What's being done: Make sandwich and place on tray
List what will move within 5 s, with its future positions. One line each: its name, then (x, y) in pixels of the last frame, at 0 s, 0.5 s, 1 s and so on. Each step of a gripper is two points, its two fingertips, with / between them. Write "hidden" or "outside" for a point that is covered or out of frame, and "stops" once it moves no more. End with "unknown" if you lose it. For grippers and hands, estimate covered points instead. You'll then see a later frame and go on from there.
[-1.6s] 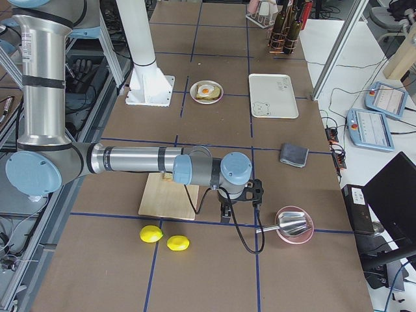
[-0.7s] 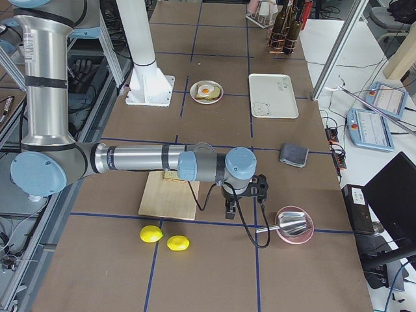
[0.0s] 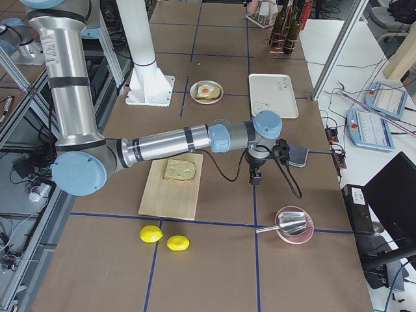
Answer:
plain bread slice: (179, 170) (179, 170) (179, 170) (179, 170) (179, 170) (179, 171) (179, 172) (179, 173) (179, 172) (183, 163) (192, 142)
robot's left gripper: (247, 10)/(242, 15) (247, 21)/(243, 25) (241, 32)/(239, 34) (238, 36)/(237, 38) stops
robot's right gripper: (249, 154)/(252, 173) (237, 143)/(238, 161) (210, 149)/(208, 167) (192, 159)/(190, 177) (181, 166)/(179, 183) (176, 171)/(174, 186) (176, 173)/(174, 185) (175, 177)/(175, 181) (176, 174)/(176, 177) (178, 169)/(178, 171) (186, 149)/(186, 151)

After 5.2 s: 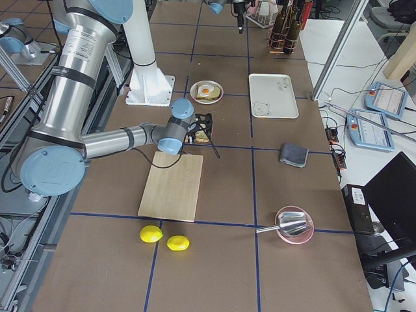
plain bread slice: (196, 134) (210, 98) (210, 92) (208, 89) stops
robot's left gripper: (237, 37)/(236, 38) (237, 37)/(236, 39) (237, 37)/(236, 39) (237, 37)/(236, 39) (237, 37)/(236, 39) (238, 41)/(237, 43) (230, 54)/(231, 57) (218, 69)/(218, 73) (208, 79)/(208, 81) (204, 84)/(204, 86) (203, 85)/(203, 87)
robot's right gripper: (194, 136)/(194, 137) (208, 101)/(208, 102) (204, 88)/(204, 90) (204, 90)/(204, 91) (205, 87)/(205, 91) (210, 81)/(209, 94) (220, 90)/(219, 102) (223, 100)/(224, 112) (226, 102)/(227, 114) stops

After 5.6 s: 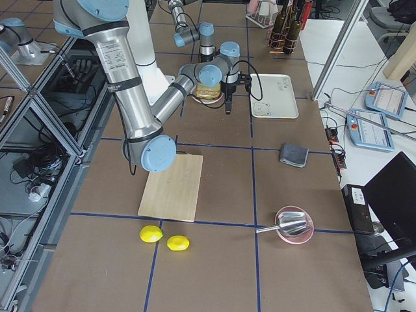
plain bread slice: (207, 88) (207, 88) (215, 83) (224, 77) (250, 77) (263, 79) (273, 82) (278, 84) (277, 86) stops
round white plate: (207, 92) (207, 92) (214, 88) (223, 83) (249, 82) (262, 85) (274, 88) (280, 91) (277, 92) stops
bread slice with fried egg: (207, 92) (207, 92) hidden hidden (252, 81) (261, 84) (273, 88) (278, 90) (276, 91) stops
robot's left gripper: (203, 86)/(203, 87) (204, 86)/(204, 86) (208, 82)/(208, 83) (222, 75)/(222, 75) (240, 78)/(240, 78) (256, 82)/(256, 82) (262, 86)/(263, 86) (261, 89)/(262, 89) (259, 88)/(260, 89) (255, 86)/(260, 87) (250, 71)/(257, 73)
robot's right gripper: (227, 102)/(227, 114) (227, 102)/(227, 114) (227, 102)/(228, 114) (231, 115)/(234, 128) (243, 145)/(249, 161) (248, 173)/(255, 192) (250, 174)/(257, 193) (250, 176)/(258, 195) stops

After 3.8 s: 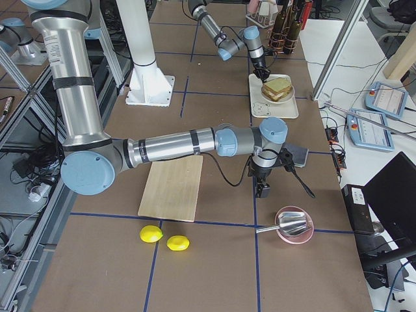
robot's left gripper: (260, 89)/(261, 89) (256, 88)/(260, 88) (251, 77)/(259, 79) (251, 56)/(255, 60) (257, 31)/(256, 39) (259, 10)/(255, 18) (252, 3)/(248, 11) (244, 4)/(241, 12) (237, 3)/(235, 9) outside/(232, 1) outside/(231, 1)
robot's right gripper: (250, 177)/(257, 196) (251, 176)/(257, 196) (251, 177)/(257, 196) (252, 179)/(258, 199) (251, 184)/(256, 205) (246, 189)/(250, 211) (241, 192)/(244, 214) (238, 196)/(240, 219) (237, 198)/(239, 221) (230, 201)/(231, 224) (228, 202)/(228, 225)

